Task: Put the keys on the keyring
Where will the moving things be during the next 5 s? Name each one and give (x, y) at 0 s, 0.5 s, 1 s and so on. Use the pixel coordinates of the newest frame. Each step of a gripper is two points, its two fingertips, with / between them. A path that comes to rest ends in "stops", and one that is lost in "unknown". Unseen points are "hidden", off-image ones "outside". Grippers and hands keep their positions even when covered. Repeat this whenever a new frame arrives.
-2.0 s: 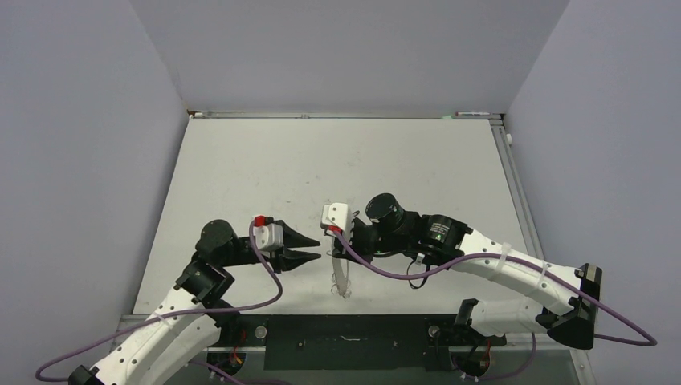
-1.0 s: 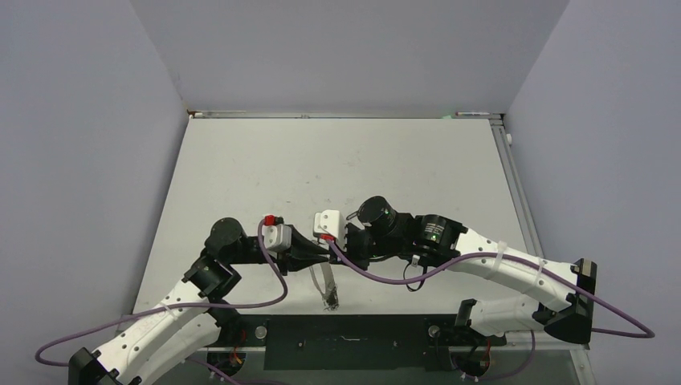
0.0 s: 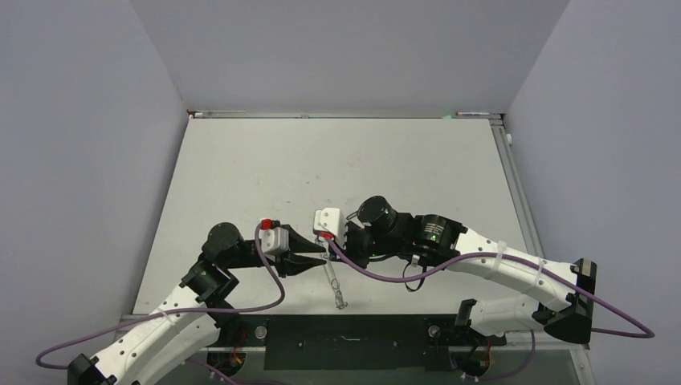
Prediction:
metal ring plate with keyrings: (332, 277) (330, 270) (325, 261) (317, 254) (308, 250) (298, 246) (306, 256) (316, 268) (335, 264) (342, 263) (342, 263)
robot's left gripper: (326, 250)/(327, 260) (327, 253)/(327, 258) (326, 253)/(327, 256) (322, 251)/(322, 253) (316, 248)/(317, 250) (300, 235)/(301, 238) (293, 231)/(294, 233) (294, 232)/(295, 234) (292, 225)/(297, 233) (317, 223)/(324, 230) (354, 234)/(362, 242)
robot's right gripper: (329, 259)/(330, 255) (328, 259)/(328, 255) (328, 263)/(330, 251) (346, 224)/(358, 205) (355, 193)/(379, 182) (351, 209)/(374, 206) (348, 216)/(363, 214) (343, 223)/(355, 221) (347, 225)/(359, 222) (371, 217)/(384, 216) (402, 206)/(419, 206)

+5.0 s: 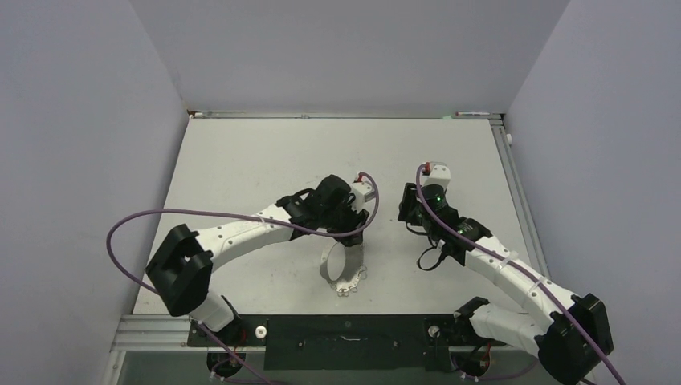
metal ring plate with keyrings: (342, 263) (342, 263) (342, 263) (341, 263) (341, 266) (340, 258) (332, 241) (320, 235) (308, 232) (296, 229) (294, 228)
robot's left gripper: (353, 234)/(361, 241) (357, 244)/(364, 249) (358, 245)/(363, 249) (362, 247)/(364, 248) (359, 250)/(360, 251) (358, 237)/(359, 238) (336, 224)/(337, 225) (296, 217)/(297, 218) (288, 213)/(290, 215) stops
robot's right gripper: (401, 205)/(418, 206) (406, 206)/(423, 207) (405, 210)/(422, 211) (405, 211)/(422, 212) (406, 209)/(423, 210) (404, 206)/(421, 207) (394, 205)/(410, 205) (369, 215)/(384, 213) (345, 224)/(356, 221) (344, 221)/(355, 219) (341, 219)/(348, 217)

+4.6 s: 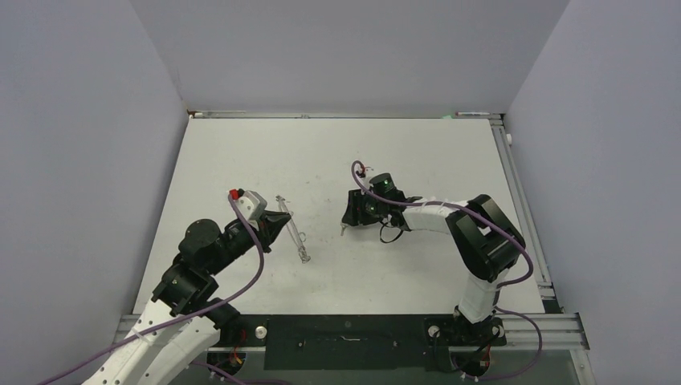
metal ring plate with keyrings: (294, 229) (294, 228) (294, 228) (297, 230) (304, 235) stops
key with black tag: (349, 221) (346, 220) (344, 220) (344, 209) (342, 199) (338, 199) (324, 208) (315, 213) (313, 216) (310, 219) (307, 221)
robot's left gripper: (288, 213)/(290, 215) (289, 213)/(290, 215) (289, 213)/(290, 215) (293, 218)/(295, 220) (299, 219)/(300, 221) stops
robot's right gripper: (343, 220)/(353, 218) (342, 219)/(347, 218) (343, 220)/(345, 220) (341, 203)/(343, 202) (345, 191)/(347, 189) (337, 194)/(339, 192) (323, 203)/(324, 200) (314, 209)/(315, 207) (306, 217)/(307, 215) (303, 218)/(304, 216) (302, 220)/(303, 217)

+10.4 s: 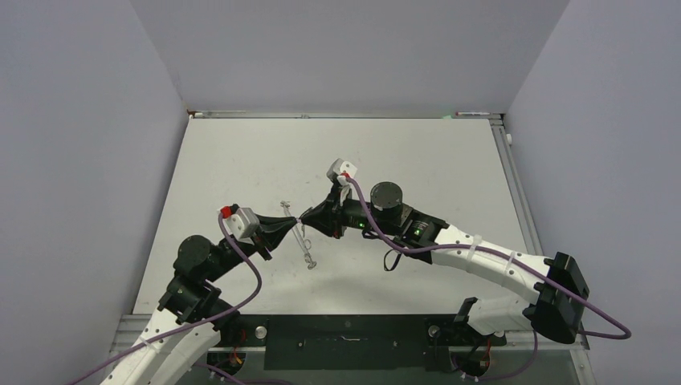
key with black tag: (304, 222) (302, 224) (301, 224) (302, 226) (303, 228) (303, 230) (301, 233) stops
robot's right gripper: (301, 220)/(303, 216) (298, 224)/(307, 206) (310, 232)/(312, 212) (308, 230)/(308, 215) (302, 227)/(302, 217) (300, 231)/(300, 221) (299, 233)/(298, 222) (299, 237)/(298, 225) (297, 239)/(295, 227) (294, 236)/(294, 231) (294, 237)/(294, 233)

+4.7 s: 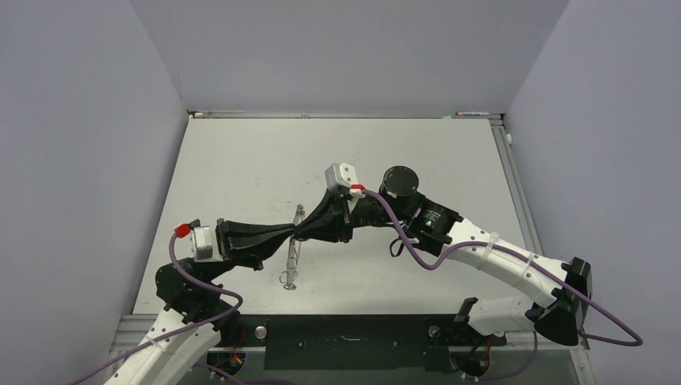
metal ring plate with keyrings: (295, 247) (300, 246) (306, 246) (315, 245) (320, 258) (323, 260) (324, 256) (322, 247) stops
key with black tag: (296, 237) (302, 237) (309, 236) (316, 234) hidden hidden hidden (328, 240) (323, 238) stops
robot's left gripper: (293, 224)/(294, 226) (288, 211)/(296, 230) (283, 210)/(294, 234) (294, 224)/(300, 245) (313, 229)/(314, 246) (324, 239)/(324, 248) (326, 238)/(326, 240) (322, 231)/(323, 234) (318, 229)/(318, 232) stops
robot's right gripper: (294, 235)/(294, 231) (295, 239)/(295, 235) (306, 234)/(306, 230) (320, 240)/(320, 236) (323, 246)/(323, 242) (324, 247)/(324, 243) (326, 246)/(326, 237) (330, 241)/(333, 218) (328, 228)/(329, 211) (322, 236)/(320, 221) (317, 236)/(316, 224)

